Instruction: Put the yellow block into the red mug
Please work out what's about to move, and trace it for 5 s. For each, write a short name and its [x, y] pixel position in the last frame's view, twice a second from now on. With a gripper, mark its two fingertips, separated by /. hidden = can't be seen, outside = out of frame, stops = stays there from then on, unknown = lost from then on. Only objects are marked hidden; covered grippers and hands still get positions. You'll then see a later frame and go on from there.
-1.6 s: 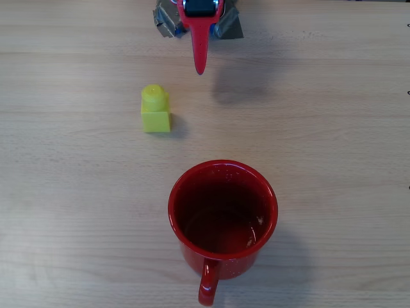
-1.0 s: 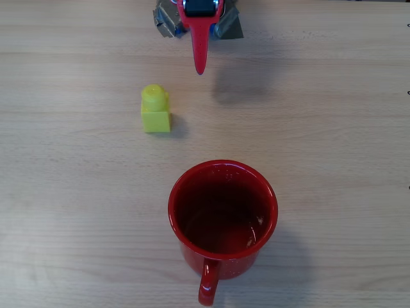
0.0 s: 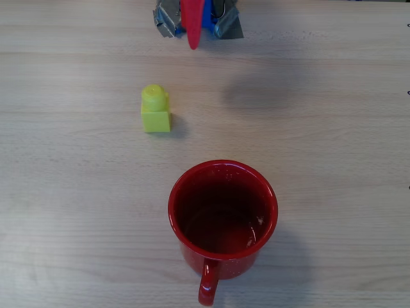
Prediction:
yellow block: [156, 110] [156, 110] [156, 110] [156, 110] [156, 110] [156, 110] [156, 110] [155, 106] [154, 96] [159, 75] [176, 37]
red and blue gripper: [193, 48]/[194, 46] [164, 72]/[171, 58] [135, 95]/[148, 71] [137, 104]/[149, 73] [140, 116]/[154, 80] [144, 129]/[159, 89] [146, 134]/[159, 95] [147, 131]/[158, 96] [148, 117]/[156, 92] [155, 95]/[161, 78] [169, 62]/[175, 49]

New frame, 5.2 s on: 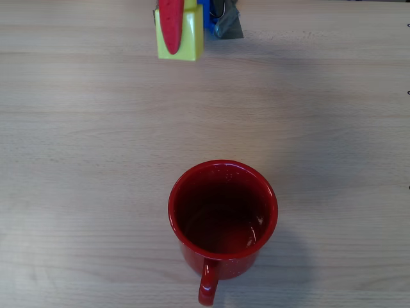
yellow block: [180, 27] [215, 61] [231, 148] [228, 173] [220, 212] [215, 235] stops
red and blue gripper: [173, 53]/[179, 42] [209, 90]/[213, 76] [227, 176]/[229, 158] [224, 202]/[226, 181] [214, 215]/[224, 183] [206, 209]/[219, 178] [201, 177]/[209, 166] [197, 158]/[203, 158] outside outside [195, 59]/[195, 61]

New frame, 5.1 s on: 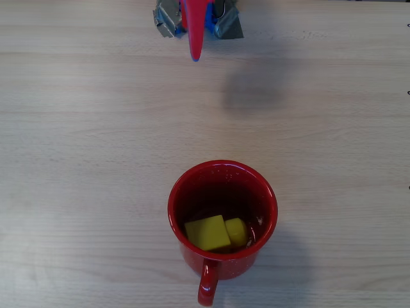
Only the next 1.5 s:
red and blue gripper: [195, 59]/[195, 61] [196, 65]/[196, 66] [197, 70]/[197, 71] [198, 74]/[198, 74]

